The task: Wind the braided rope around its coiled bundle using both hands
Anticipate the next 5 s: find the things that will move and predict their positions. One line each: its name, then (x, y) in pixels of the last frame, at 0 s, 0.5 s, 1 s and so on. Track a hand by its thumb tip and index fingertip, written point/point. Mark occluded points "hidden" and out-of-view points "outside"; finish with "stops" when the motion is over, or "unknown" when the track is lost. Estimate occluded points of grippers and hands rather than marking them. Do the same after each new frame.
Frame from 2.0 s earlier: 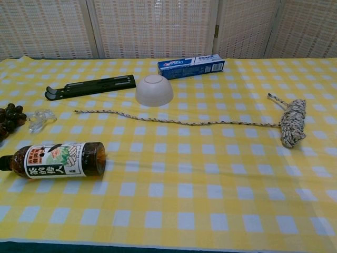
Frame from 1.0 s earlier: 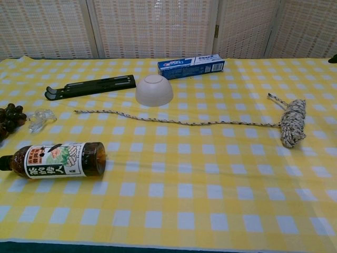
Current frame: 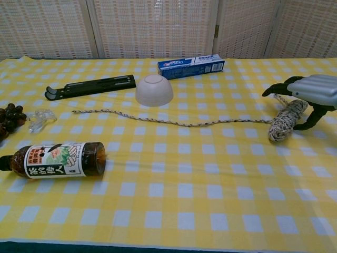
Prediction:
braided rope bundle: (284, 121) (278, 119) (273, 118) (269, 109) (266, 90) (267, 79) (270, 81) (271, 82) (273, 84) (274, 86) (270, 86)
left robot hand: outside outside outside outside (41, 96)/(61, 63) (68, 100)/(83, 76) (88, 106)/(96, 93) (89, 113)/(94, 105) (88, 116)/(90, 109) (88, 114)/(90, 110) (88, 107)/(90, 104)
right robot hand: (294, 128)/(263, 95) (292, 126)/(271, 105) (286, 124)/(274, 109) (280, 115)/(272, 101) (275, 96)/(269, 81) (275, 86)/(270, 71) (278, 88)/(273, 73) (279, 89)/(274, 73) (281, 91)/(276, 76) (282, 93)/(276, 78) (278, 93)/(273, 77)

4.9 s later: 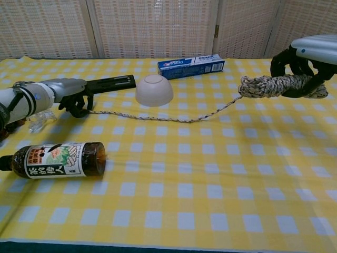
braided rope bundle: (273, 87) (259, 79) (226, 82) (171, 91) (158, 69) (196, 36) (237, 13) (243, 11) (225, 29) (188, 66) (157, 82)
left robot hand: (88, 112)/(90, 110) (89, 86)/(92, 83) (101, 44)/(104, 41) (140, 0)/(144, 0) (147, 6)/(152, 6) (114, 37)/(118, 34) (78, 61)/(81, 59) (67, 73)/(70, 70) (85, 65)/(88, 62) (121, 30)/(124, 27) (166, 12)/(171, 8)
right robot hand: (281, 94)/(276, 79) (266, 88)/(262, 70) (234, 94)/(231, 73) (178, 104)/(178, 84) (155, 78)/(163, 62) (189, 34)/(199, 24) (236, 5)/(243, 3) (240, 0)/(247, 0) (220, 21)/(224, 4) (193, 77)/(190, 54) (157, 93)/(158, 73)

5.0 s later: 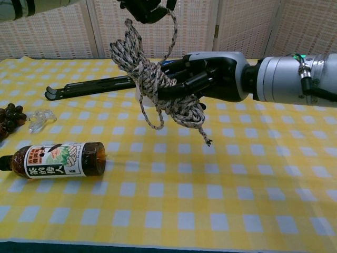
braided rope bundle: (157, 82) (146, 75) (184, 35) (224, 17) (233, 14) (221, 18) (186, 69) (165, 87) (151, 81) (171, 52) (188, 30)
left robot hand: (166, 12)/(171, 8) (173, 13)/(177, 10) (137, 30)/(141, 27) (100, 57)/(104, 54) (94, 70)/(97, 66) (108, 64)/(112, 61) (128, 54)/(132, 51) (156, 31)/(161, 27) (177, 32)/(182, 28) (157, 37)/(162, 34) (141, 46)/(145, 42)
right robot hand: (157, 93)/(158, 73) (137, 77)/(150, 69) (177, 34)/(188, 31) (217, 5)/(227, 5) (224, 3)/(232, 1) (211, 11)/(217, 0) (192, 83)/(184, 50) (171, 101)/(166, 72) (146, 89)/(153, 71) (164, 58)/(175, 49) (179, 30)/(192, 26)

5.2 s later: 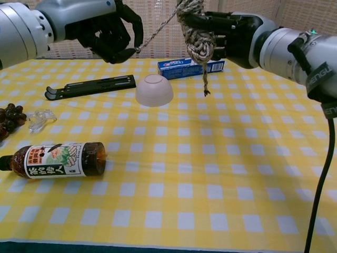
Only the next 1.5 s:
braided rope bundle: (195, 22) (207, 20) (206, 23) (234, 22)
left robot hand: (135, 51)/(138, 47) (129, 58)/(132, 55) (120, 74)/(139, 40) (63, 70)/(76, 30)
right robot hand: (185, 20)/(197, 16) (199, 16)/(211, 12) (197, 21)/(210, 12) (226, 23)/(236, 8)

